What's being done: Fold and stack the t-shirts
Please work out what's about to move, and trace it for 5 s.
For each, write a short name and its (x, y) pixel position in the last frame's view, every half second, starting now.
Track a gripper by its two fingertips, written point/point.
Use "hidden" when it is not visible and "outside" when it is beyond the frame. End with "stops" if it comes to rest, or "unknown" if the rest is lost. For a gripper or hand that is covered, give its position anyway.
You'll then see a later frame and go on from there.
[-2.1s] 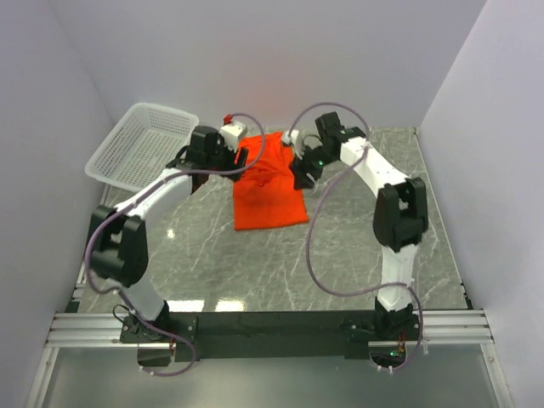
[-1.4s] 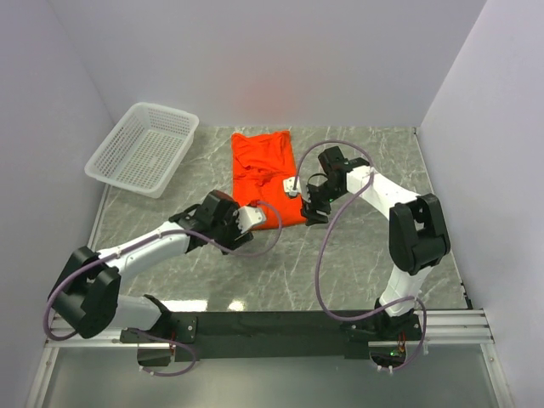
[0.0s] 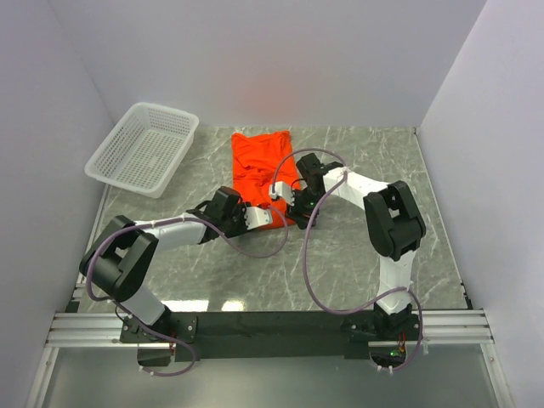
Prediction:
orange t-shirt: (265, 180) (265, 180) (266, 187) (274, 202) (281, 208) (281, 198) (280, 188) (278, 179) (275, 176) stops
robot's left gripper: (239, 217)/(242, 228) (240, 220)/(242, 228) (243, 230)/(243, 230) (248, 263)/(248, 263) (255, 225)/(255, 225) (252, 197)/(252, 197) (254, 168)/(254, 168) (247, 161)/(247, 161) (239, 158)/(239, 158) (241, 156)/(241, 156) (233, 129)/(248, 137)
robot's right gripper: (300, 229)/(300, 215) (299, 222)/(300, 216) (301, 228)/(301, 228) (312, 258)/(312, 258) (311, 226)/(311, 226) (308, 193)/(308, 193) (304, 167)/(304, 167) (300, 161)/(300, 161) (292, 149)/(292, 149) (294, 150)/(296, 149) (289, 152)/(302, 147)

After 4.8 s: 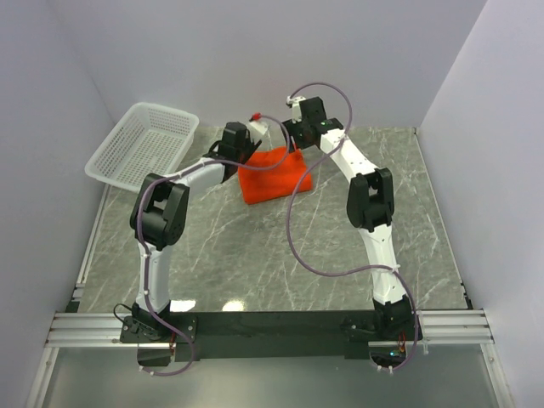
robot's left gripper: (234, 141)/(245, 149) (244, 141)/(257, 144) (249, 158)/(257, 156) (246, 156)/(253, 152) (241, 147)/(252, 143) (256, 146)/(266, 144) (266, 182)/(275, 178) (260, 187)/(272, 185) (213, 154)/(233, 154) (199, 182)/(220, 181) (196, 185)/(217, 184)
robot's right gripper: (288, 149)/(305, 142) (289, 162)/(290, 162) (286, 181)/(287, 181) (294, 194)/(295, 194) (295, 187)/(296, 188) (290, 154)/(291, 155) (295, 166)/(296, 167) (296, 163)/(302, 167) (303, 159)/(318, 162) (290, 182)/(305, 184) (293, 185)/(308, 186)

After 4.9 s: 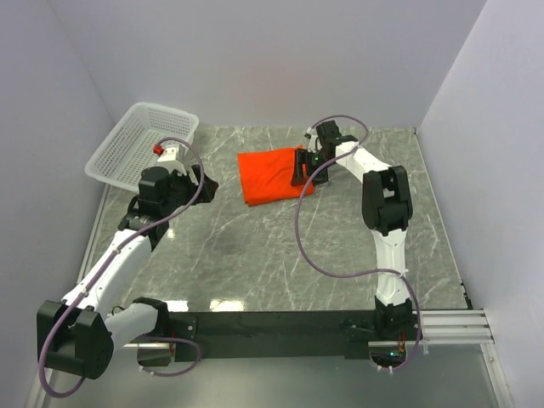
orange t-shirt: (275, 175) (275, 175) (298, 173) (321, 170) (356, 173) (380, 176) stops
robot's left gripper: (196, 185)/(217, 184) (196, 185)/(217, 184) (197, 186)/(218, 184) (198, 192)/(219, 191) (202, 192)/(222, 191) (205, 192)/(224, 192) (202, 191)/(222, 190) (199, 190)/(219, 190) (187, 185)/(212, 180) (163, 186)/(191, 176) (154, 187)/(183, 177)
robot's right gripper: (293, 185)/(308, 186) (299, 186)/(315, 187) (300, 189)/(303, 189) (328, 186)/(328, 186) (390, 191)/(390, 191) (408, 186)/(427, 185) (380, 180)/(384, 178) (358, 194)/(358, 194) (358, 173)/(364, 170) (396, 182)/(424, 181) (426, 173)/(457, 185)

